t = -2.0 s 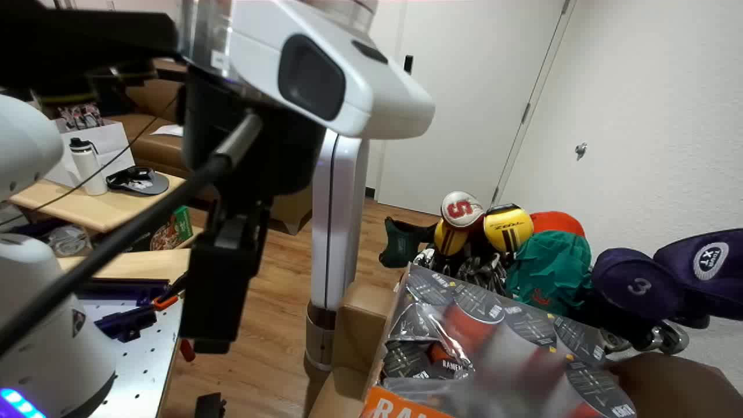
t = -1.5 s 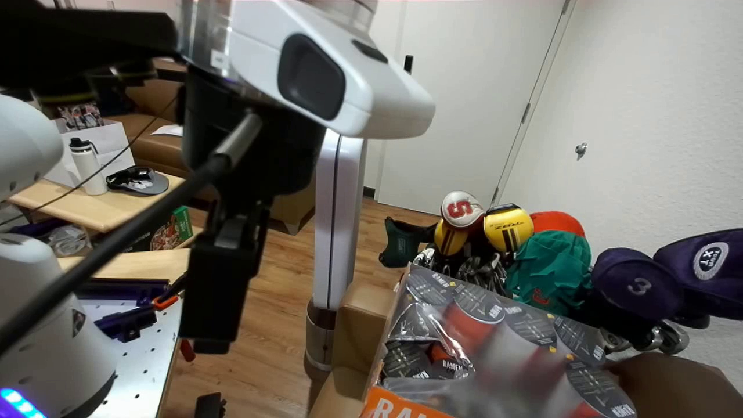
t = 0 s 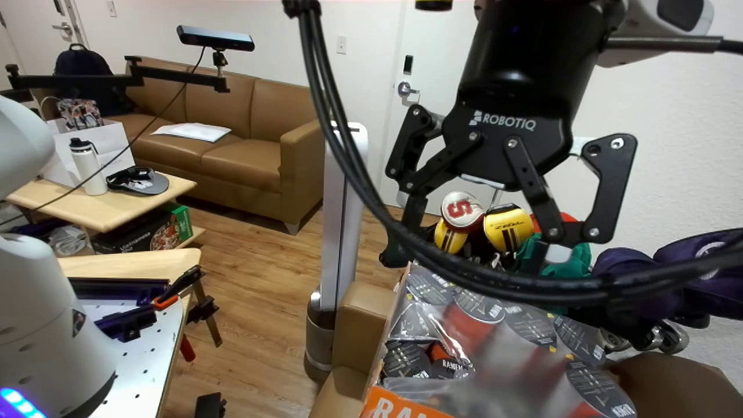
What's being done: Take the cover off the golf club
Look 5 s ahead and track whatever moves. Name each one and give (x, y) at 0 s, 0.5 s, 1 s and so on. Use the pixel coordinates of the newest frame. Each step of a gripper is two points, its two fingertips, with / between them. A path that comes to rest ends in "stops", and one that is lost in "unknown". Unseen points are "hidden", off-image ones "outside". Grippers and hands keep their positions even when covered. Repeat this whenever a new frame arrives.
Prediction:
gripper: (521, 295)/(410, 245) (641, 278)/(513, 265) (649, 249)/(564, 263) (653, 241)/(576, 261) (642, 240)/(601, 273) (634, 245)/(622, 281) (636, 236)/(631, 275) (628, 247)/(632, 289) (623, 265)/(628, 288) (624, 273)/(624, 276) (628, 261)/(629, 264)

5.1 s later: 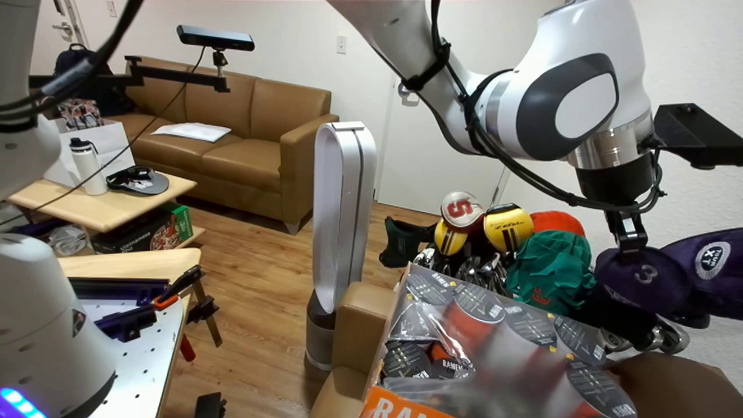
purple number 3 golf club cover: (640, 288) (637, 277) (637, 269) (637, 259) (599, 259) (566, 252) (522, 247) (454, 251) (460, 260) (478, 266) (492, 281)
gripper: (629, 257)/(630, 259) (626, 238)/(626, 241) (633, 228)/(634, 231) (632, 213)/(631, 216) (578, 211)/(576, 214) (530, 208)/(527, 210) (476, 201)/(473, 202) (446, 198)/(442, 199) (466, 225)/(463, 227) (496, 241)/(494, 243) (512, 252)/(511, 253)

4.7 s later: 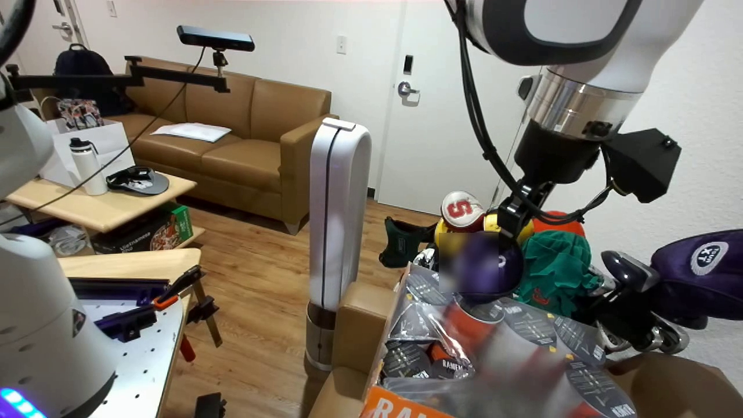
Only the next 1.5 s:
purple number 3 golf club cover: (486, 268) (497, 291) (498, 311) (498, 313)
gripper: (504, 244)/(502, 246) (521, 258)/(518, 263) (542, 239)/(532, 255) (527, 208)/(521, 230)

